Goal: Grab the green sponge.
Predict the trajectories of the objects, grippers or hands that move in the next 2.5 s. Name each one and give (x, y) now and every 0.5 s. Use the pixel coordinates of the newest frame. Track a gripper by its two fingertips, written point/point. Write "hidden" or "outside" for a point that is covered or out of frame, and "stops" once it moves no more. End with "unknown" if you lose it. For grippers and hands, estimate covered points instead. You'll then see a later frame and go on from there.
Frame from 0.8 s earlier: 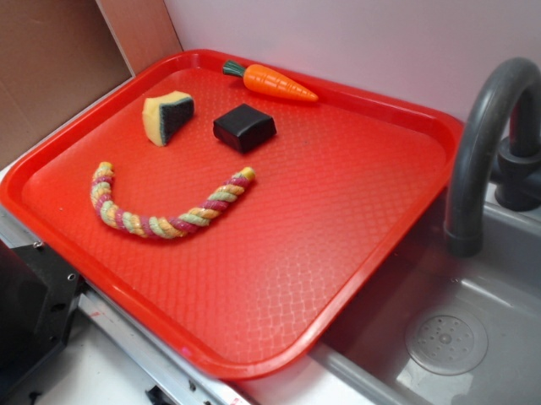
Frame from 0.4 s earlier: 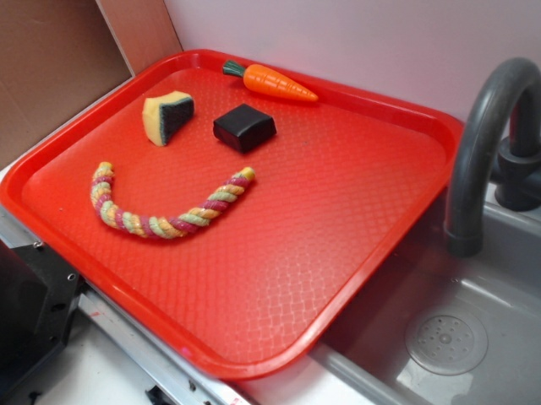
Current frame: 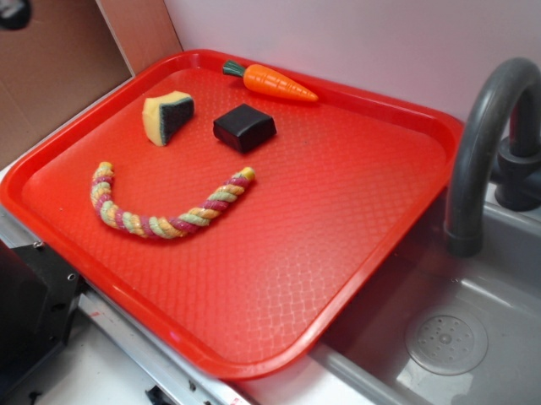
robot's right gripper: outside/(21, 22) (37, 29)/(95, 26) (87, 47)/(139, 49) (118, 82)/(166, 90) (140, 115)/(184, 125) (155, 121)/(182, 127)

